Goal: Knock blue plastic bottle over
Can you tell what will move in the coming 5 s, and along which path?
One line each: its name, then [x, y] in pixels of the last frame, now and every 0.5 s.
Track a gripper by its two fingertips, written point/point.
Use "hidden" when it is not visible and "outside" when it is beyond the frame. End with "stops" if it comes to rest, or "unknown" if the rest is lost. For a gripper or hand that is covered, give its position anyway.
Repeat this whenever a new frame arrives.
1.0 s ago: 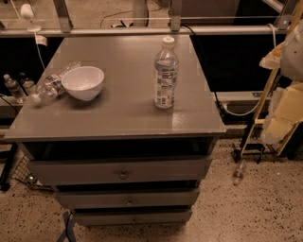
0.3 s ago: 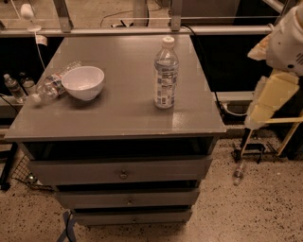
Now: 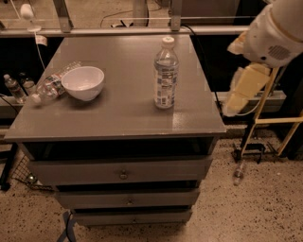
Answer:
clear plastic bottle with blue-and-white label: [166, 75] [166, 75] [166, 75] [166, 75] [166, 75] [166, 75] [165, 75] [165, 76] [165, 74] [170, 69] [173, 77]
robot gripper with yellow fingers: [227, 113]/[229, 49] [205, 105]/[210, 51] [191, 99]/[199, 52] [184, 95]/[191, 53] [179, 94]/[183, 55] [175, 94]/[177, 55] [168, 89]/[171, 60] [161, 84]/[166, 64] [161, 83]/[165, 63] [166, 80]/[167, 61] [171, 88]/[170, 70]

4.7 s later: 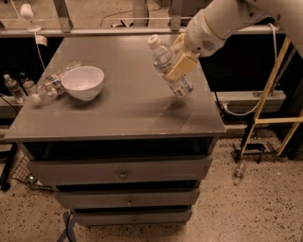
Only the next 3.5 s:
clear plastic bottle with blue-and-white label: [171, 68] [174, 81] [177, 95] [176, 99] stops
robot gripper with yellow fingers: [167, 79]/[167, 60] [173, 93]/[172, 75] [178, 107]/[177, 89] [178, 113]/[174, 94] [178, 113]/[174, 94] [183, 113]/[178, 89] [189, 113]/[183, 84] [192, 112]/[186, 81]

